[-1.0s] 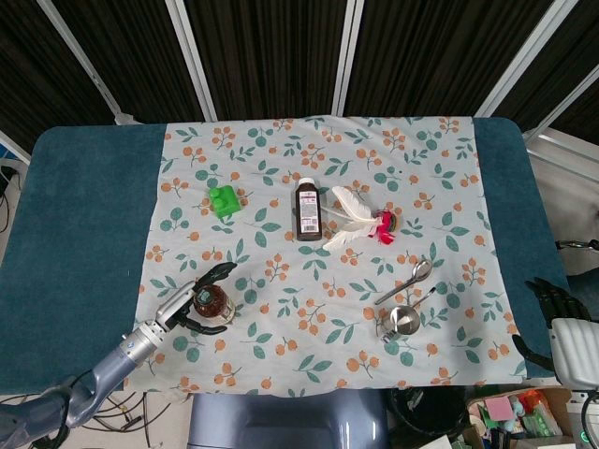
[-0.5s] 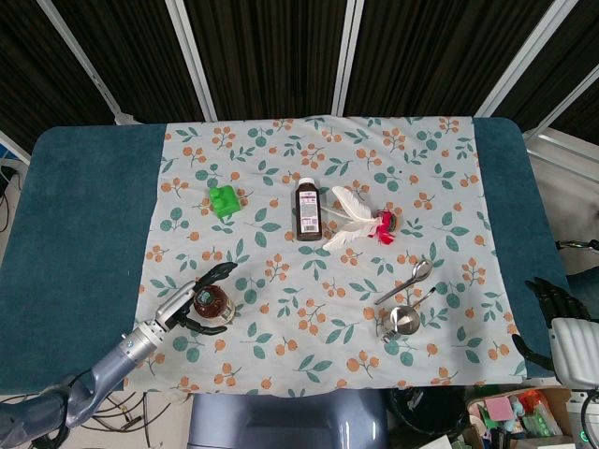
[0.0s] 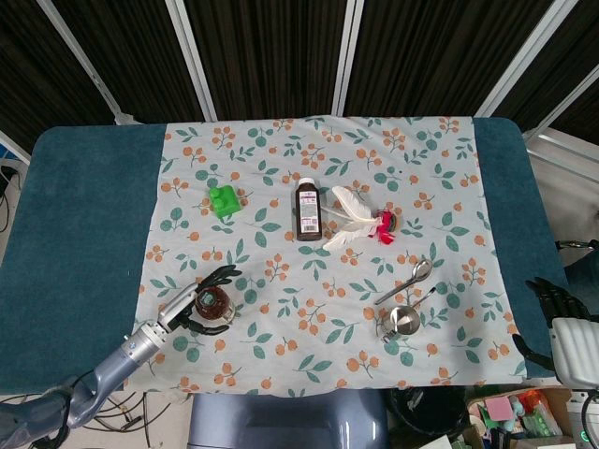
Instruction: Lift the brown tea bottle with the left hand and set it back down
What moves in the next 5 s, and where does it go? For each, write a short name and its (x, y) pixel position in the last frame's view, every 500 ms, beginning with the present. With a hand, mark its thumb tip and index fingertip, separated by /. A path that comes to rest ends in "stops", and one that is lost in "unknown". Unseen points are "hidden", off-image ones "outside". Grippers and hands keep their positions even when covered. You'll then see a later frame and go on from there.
brown tea bottle: (214, 305) (214, 302) (217, 283) (222, 250) (233, 242) (246, 259) (238, 268) (233, 266) (239, 274) (218, 276) (231, 290)
left robot hand: (228, 327)/(236, 267) (227, 314)/(238, 284) (222, 300)/(241, 268) (220, 275)/(249, 234) (240, 263)/(260, 227) (260, 272)/(275, 242) (245, 273)/(264, 245) (233, 288)/(256, 251) (245, 294)/(263, 262) (216, 281)/(242, 253) (239, 302)/(259, 274)

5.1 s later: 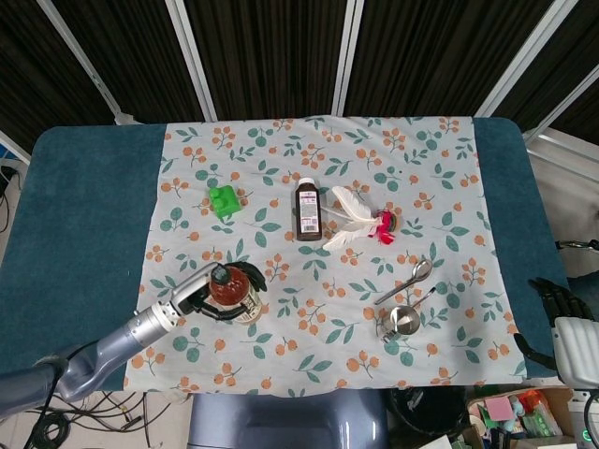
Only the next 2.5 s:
brown tea bottle: (235, 294) (247, 295) (241, 289) stops
left robot hand: (246, 308)/(264, 280) (259, 311)/(272, 282) (255, 306)/(265, 263) (226, 308)/(230, 246) (167, 296)/(166, 234) (97, 299)/(83, 236)

